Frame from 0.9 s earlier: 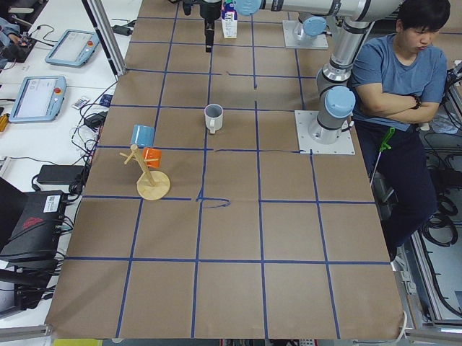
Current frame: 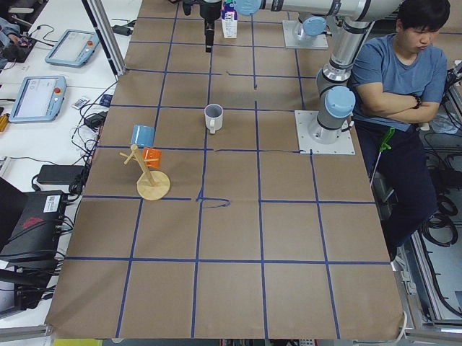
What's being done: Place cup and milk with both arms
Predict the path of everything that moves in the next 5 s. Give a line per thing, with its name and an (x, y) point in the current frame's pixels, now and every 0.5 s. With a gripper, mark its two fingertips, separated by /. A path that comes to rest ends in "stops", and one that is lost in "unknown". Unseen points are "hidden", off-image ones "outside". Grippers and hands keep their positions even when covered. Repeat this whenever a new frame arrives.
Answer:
white mug: (214, 118) (214, 118) (214, 118) (214, 118) (214, 118) (214, 118) (214, 118) (214, 118) (213, 118) (213, 102) (219, 84)
left gripper: (209, 52)/(209, 48) (208, 54)/(208, 49) (207, 55)/(208, 51) (208, 55)/(209, 51) (210, 67)/(210, 62) (213, 80)/(213, 75) (214, 98)/(214, 93) (214, 114)/(214, 109) (213, 111)/(213, 107) (214, 95)/(214, 91) (220, 77)/(220, 73)

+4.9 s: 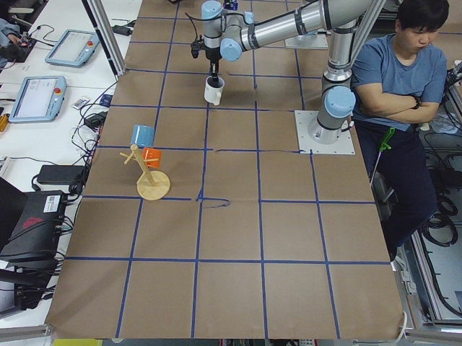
white mug: (214, 90) (231, 69) (237, 66) stops
blue and white milk carton: (230, 20) (230, 20) (227, 18) (225, 17) (225, 20) (227, 27) (232, 37) (234, 43) stops
left gripper: (215, 83)/(215, 79) (232, 61)/(232, 58) (236, 58)/(236, 54) (233, 58)/(232, 54) (222, 57)/(221, 53) (218, 58)/(218, 54) (223, 61)/(223, 56) stops
right gripper: (230, 6)/(230, 2) (230, 6)/(230, 2) (227, 4)/(227, 1) (225, 3)/(225, 1) (226, 6)/(226, 3) (228, 13)/(228, 9) (233, 22)/(233, 18) (235, 28)/(235, 24) outside outside outside

